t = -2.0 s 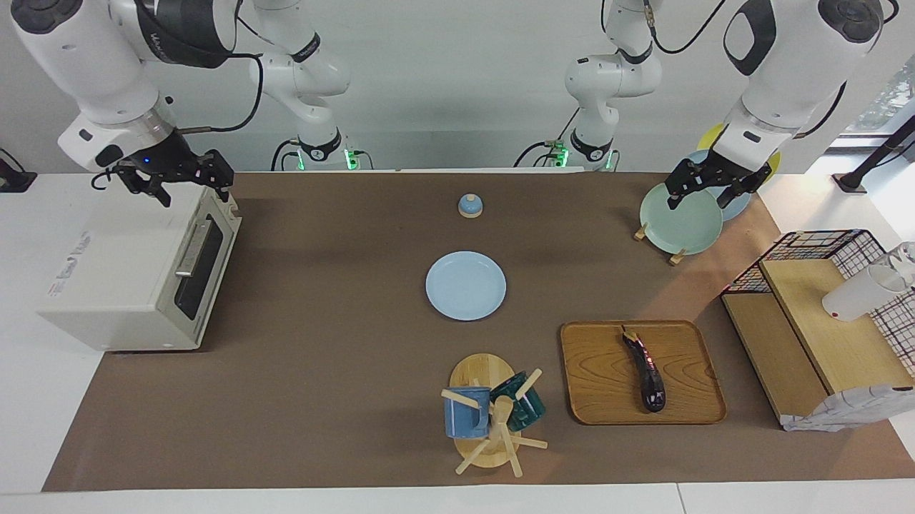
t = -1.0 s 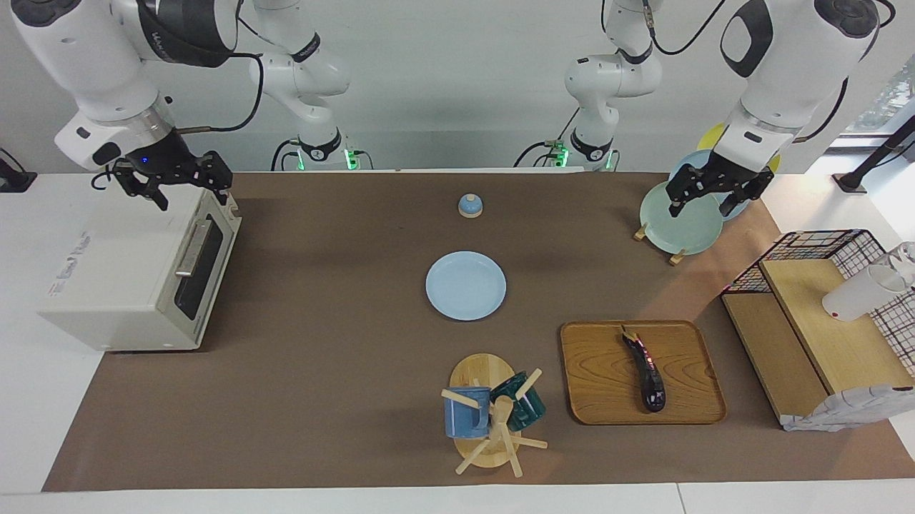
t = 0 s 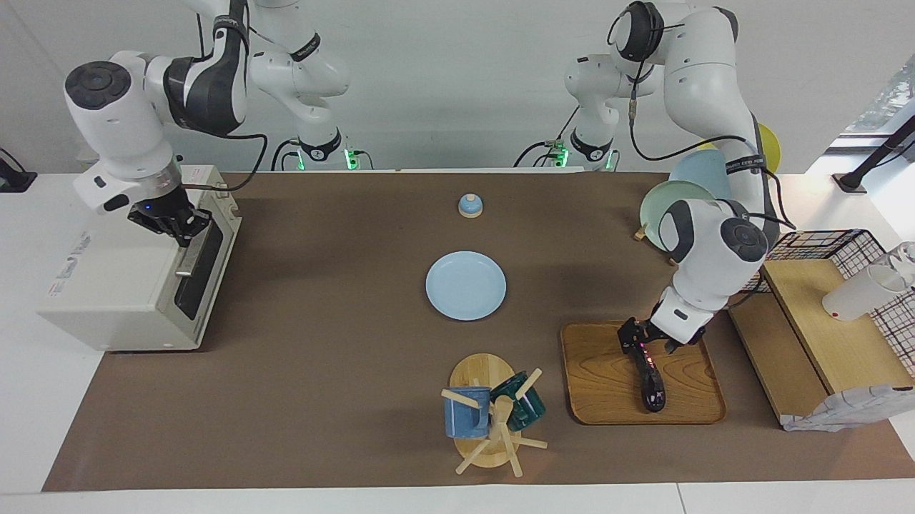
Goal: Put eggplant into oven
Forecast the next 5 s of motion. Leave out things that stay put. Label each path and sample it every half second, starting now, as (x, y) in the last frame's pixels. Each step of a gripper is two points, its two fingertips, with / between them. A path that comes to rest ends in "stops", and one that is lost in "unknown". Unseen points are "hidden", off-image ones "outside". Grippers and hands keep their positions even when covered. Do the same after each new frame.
dark purple eggplant: (646, 373) (646, 373) (646, 373) (648, 374) (642, 345) (558, 290) (500, 271) (471, 264) (474, 268) (478, 271) (481, 273)
oven door with glass window: (203, 268) (203, 268) (203, 268) (212, 273) (225, 278) (241, 285) (246, 287) stops
robot's left gripper: (629, 353)/(669, 352) (630, 370)/(669, 372) (629, 372)/(667, 375) (634, 372)/(659, 374) (638, 344)/(651, 345) (552, 289)/(565, 289) (463, 264)/(475, 263) (463, 269)/(475, 269) (463, 272)/(475, 272) (474, 278)/(510, 276) (562, 279)/(602, 277)
robot's right gripper: (184, 244)/(184, 244) (188, 244)/(188, 244) (198, 249)/(198, 249) (232, 258)/(232, 258) (263, 273)/(264, 273) (283, 293)/(283, 293) (293, 305)/(293, 305) (301, 300)/(305, 300) (291, 290)/(326, 290) (287, 288)/(328, 288) (328, 277)/(371, 273)

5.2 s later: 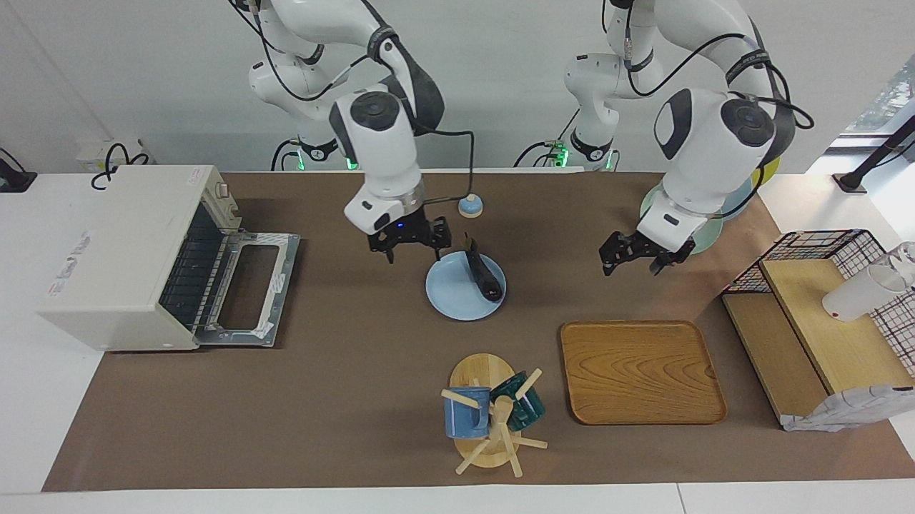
dark purple eggplant: (483, 274) (483, 274) (482, 274) (480, 276) (454, 268) (357, 257) (236, 254) (179, 262) (180, 266) (200, 260) (206, 257)
light blue plate: (466, 286) (466, 286) (466, 286) (469, 284) (445, 275) (354, 259) (241, 253) (188, 262) (191, 266) stops
robot's left gripper: (610, 273)/(653, 272) (651, 229)/(699, 228) (642, 211)/(688, 210) (643, 203)/(690, 202) (644, 203)/(690, 203) (652, 204)/(698, 202) (660, 205)/(707, 204) stops
robot's right gripper: (392, 262)/(435, 260) (484, 276)/(523, 276) (496, 279)/(532, 277) (501, 288)/(518, 287) (492, 283)/(494, 283) (399, 264)/(401, 264) (274, 244)/(276, 244) (225, 255)/(226, 255) (230, 264)/(232, 264) (240, 266)/(261, 265) (281, 283)/(281, 283)

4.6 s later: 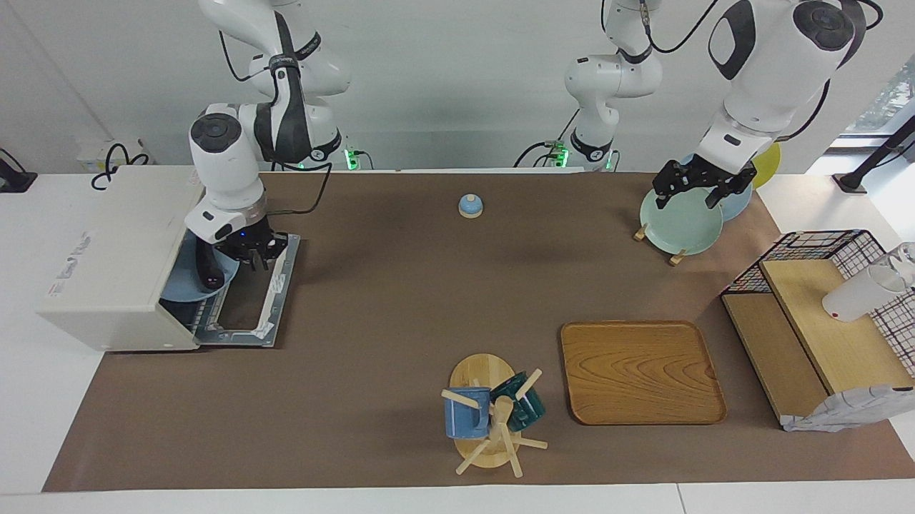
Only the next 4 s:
light blue plate: (197, 267) (197, 267) (199, 267) (200, 266) (189, 265) (173, 264) stops
oven door with glass window: (249, 288) (249, 288) (249, 288) (247, 287) (230, 280) (209, 271) stops
robot's right gripper: (254, 269)/(267, 268) (284, 287)/(284, 287) (291, 291)/(291, 291) (291, 292)/(291, 292) (272, 275)/(272, 275) (186, 250)/(187, 249) (165, 227)/(198, 223) (170, 205)/(226, 199) (184, 205)/(238, 199)

